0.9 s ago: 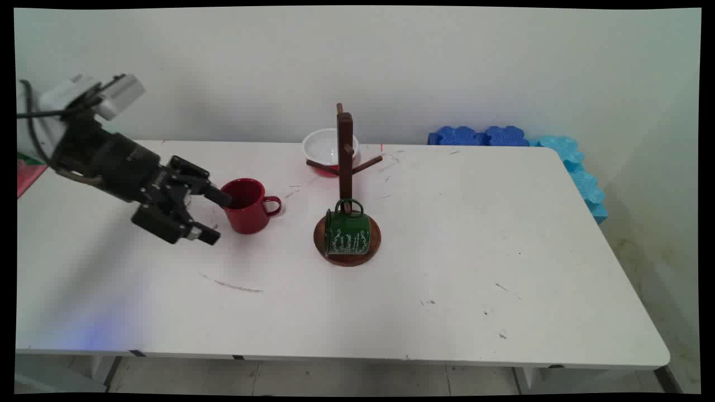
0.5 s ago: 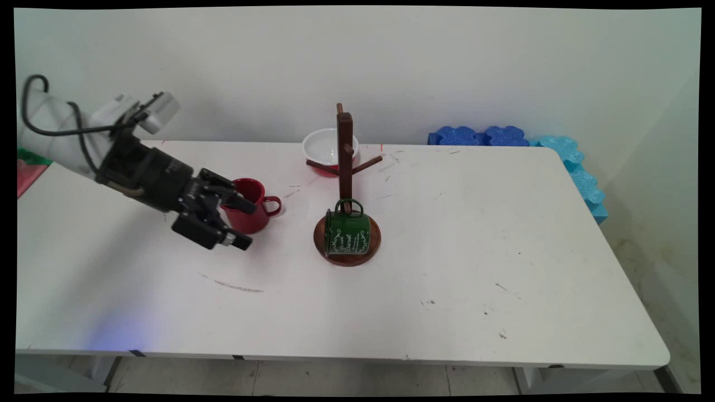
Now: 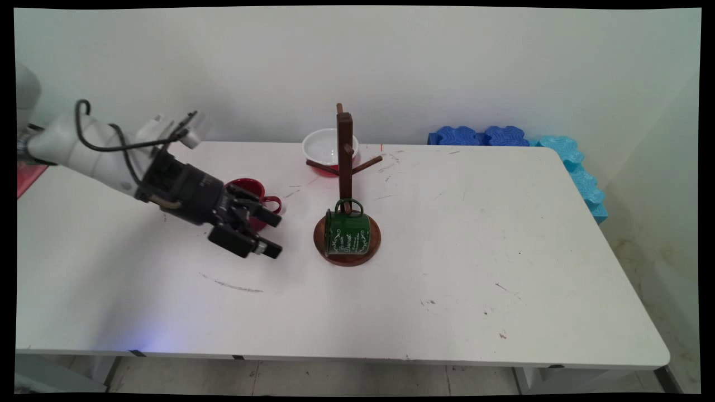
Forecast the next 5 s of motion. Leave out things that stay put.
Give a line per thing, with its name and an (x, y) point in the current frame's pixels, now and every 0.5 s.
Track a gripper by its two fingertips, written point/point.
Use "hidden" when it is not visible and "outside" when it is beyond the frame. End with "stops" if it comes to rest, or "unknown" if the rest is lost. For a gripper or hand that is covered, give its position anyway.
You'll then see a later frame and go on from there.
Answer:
black two-finger gripper: (279, 221)/(279, 252) (303, 232)/(309, 259) (324, 235)/(332, 259) (336, 238)/(344, 260) (342, 239)/(351, 261) (347, 237)/(357, 258) (350, 239)/(357, 254) (352, 241)/(356, 250) stops

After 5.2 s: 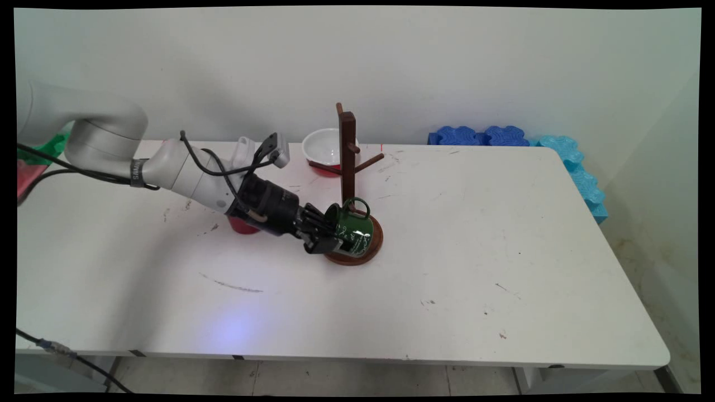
green mug with white pattern: (351, 230) (351, 235) (352, 240) (347, 240) (334, 236) (316, 231) (296, 230) (276, 230) (256, 230) (237, 236) (228, 240)
black two-finger gripper: (349, 242)/(351, 248) (347, 248)/(349, 253) (347, 253)/(348, 259) (341, 254)/(342, 260) (327, 251)/(327, 256) (310, 246)/(309, 252) (289, 245)/(288, 251) (268, 244)/(266, 250) (248, 244)/(245, 250) (229, 249)/(226, 255) (222, 253)/(218, 259)

